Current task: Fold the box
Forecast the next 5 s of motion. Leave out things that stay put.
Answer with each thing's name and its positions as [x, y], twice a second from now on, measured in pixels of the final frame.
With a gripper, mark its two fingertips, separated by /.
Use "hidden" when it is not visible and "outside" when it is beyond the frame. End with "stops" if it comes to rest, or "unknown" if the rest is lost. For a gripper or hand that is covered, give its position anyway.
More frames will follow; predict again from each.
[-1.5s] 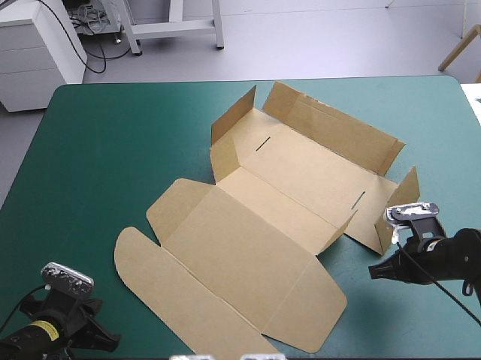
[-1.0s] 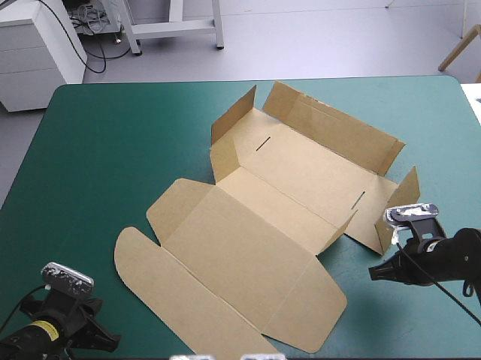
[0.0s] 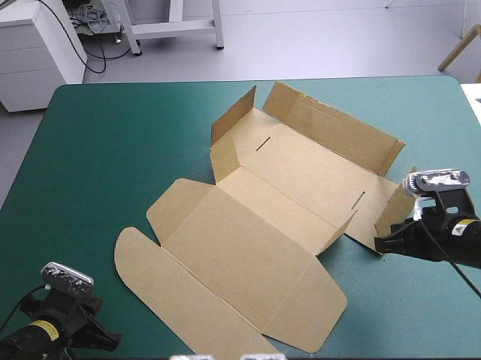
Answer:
brown cardboard box: [271, 220] [271, 220] [271, 220] [271, 220] [271, 220] [271, 220] [271, 220] [271, 220] [267, 212] [263, 203] [246, 212]
right gripper: [392, 228]/[394, 226] [386, 229]/[398, 224] [380, 230]/[403, 223] [370, 228]/[401, 223] [347, 218]/[381, 226] [334, 215]/[364, 231] [320, 226]/[350, 240] [332, 231]/[340, 235] [329, 202]/[333, 204] [323, 168]/[327, 169] [280, 161]/[283, 160]

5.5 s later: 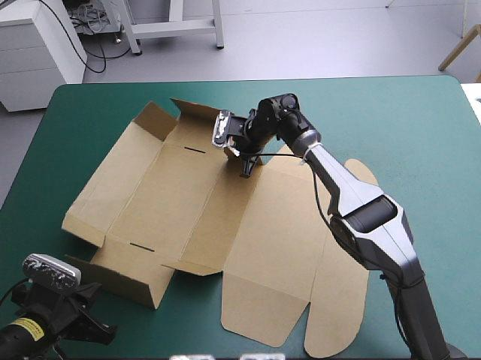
brown cardboard box: [227, 222] [224, 243] [222, 250] stops
left gripper: [98, 283]/[101, 286] [98, 283]/[101, 286] [98, 283]/[101, 286] [98, 283]/[101, 286] [98, 283]/[101, 286] [98, 287]/[101, 289] [98, 288]/[101, 291] [112, 264]/[115, 266] [112, 231]/[115, 234] [59, 190]/[61, 194] [36, 193]/[38, 198]
right gripper: [232, 156]/[234, 153] [219, 168]/[219, 165] [215, 177]/[214, 167] [235, 163]/[236, 144] [279, 126]/[286, 108] [407, 130]/[420, 120] [428, 236]/[434, 232] [417, 264]/[420, 262] [406, 271]/[410, 268] stops

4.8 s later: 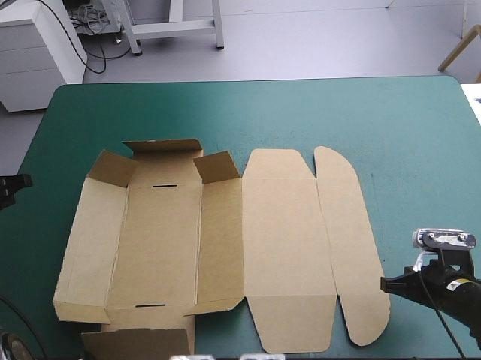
brown cardboard box: [222, 250] [222, 250] [222, 250] [222, 250] [222, 250] [223, 250] [224, 249] [227, 241] [231, 234] [247, 239] [263, 246]
left gripper: [29, 178]/[31, 182] [47, 214]/[47, 220] [47, 221]/[46, 235] [67, 244]/[59, 252] [87, 265]/[73, 269] [103, 269]/[89, 273] [118, 271]/[104, 274] [116, 251]/[107, 255] [114, 231]/[110, 236] [150, 198]/[148, 203] [188, 164]/[187, 168]

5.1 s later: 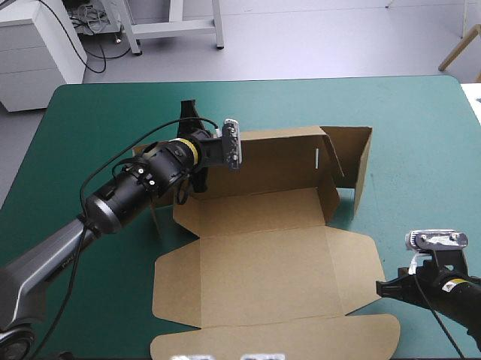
brown cardboard box: [268, 247] [275, 250] [281, 250] [281, 250] [281, 250] [281, 250] [281, 250] [280, 250] [275, 250] [271, 251] [269, 251]
left gripper: [197, 155]/[197, 160] [220, 153]/[220, 157] [241, 161]/[241, 166] [241, 160]/[241, 165] [242, 159]/[242, 164] [242, 159]/[242, 164] [242, 159]/[242, 164] [241, 159]/[241, 163] [240, 158]/[240, 162] stops
right gripper: [398, 271]/[401, 268] [398, 271]/[401, 268] [398, 271]/[401, 268] [387, 272]/[405, 267] [378, 269]/[408, 262] [380, 220]/[401, 207] [383, 171]/[394, 151] [375, 159]/[381, 138] [365, 181]/[370, 167] [355, 204]/[358, 197] [347, 219]/[350, 216]

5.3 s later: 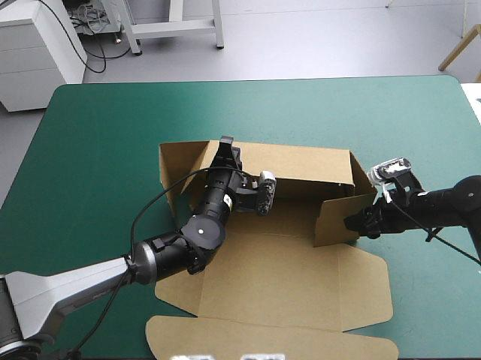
brown cardboard box: [270, 251] [270, 251] [269, 251] [268, 251] [269, 251] [275, 251] [286, 249] [288, 248] [287, 249] [288, 252] [289, 246]
left gripper: [237, 157]/[237, 161] [237, 157]/[237, 161] [236, 157]/[236, 161] [236, 157]/[236, 161] [237, 157]/[237, 161] [237, 157]/[237, 161] [236, 157]/[236, 161] [238, 150]/[238, 168] [241, 141]/[241, 179] [254, 153]/[254, 188] [243, 145]/[253, 174]
right gripper: [344, 223]/[346, 220] [343, 214]/[345, 210] [334, 205]/[349, 199] [335, 197]/[352, 194] [341, 195]/[352, 193] [342, 193]/[350, 192] [342, 184]/[348, 184] [342, 181]/[348, 181] [343, 183]/[349, 182] [346, 186]/[352, 186] [341, 164]/[347, 164]

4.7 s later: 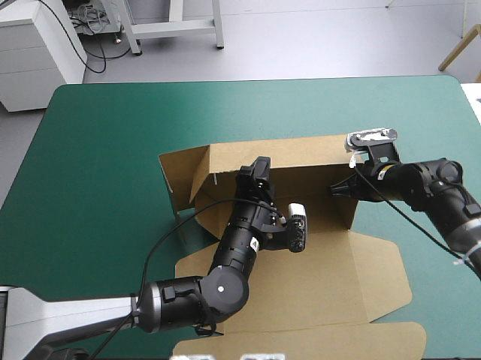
brown cardboard box: [289, 250] [288, 243] [284, 236] [281, 236] [280, 236] [280, 236] [280, 236] [280, 235] [286, 234] [288, 223] [277, 216]
left gripper: [265, 159]/[265, 192] [225, 136]/[241, 163] [114, 107]/[145, 135] [53, 130]/[86, 143] [12, 152]/[44, 158] [58, 169]/[79, 177] [74, 173]/[93, 182] [75, 173]/[95, 182] [103, 175]/[119, 187] [126, 162]/[145, 173] [139, 152]/[160, 163]
right gripper: [347, 184]/[353, 184] [337, 154]/[343, 154] [323, 150]/[329, 149] [323, 152]/[335, 149] [336, 131]/[361, 129] [336, 140]/[362, 138] [325, 162]/[346, 159] [324, 169]/[332, 167] [332, 163]/[338, 162] [342, 149]/[348, 147] [338, 149]/[344, 148]

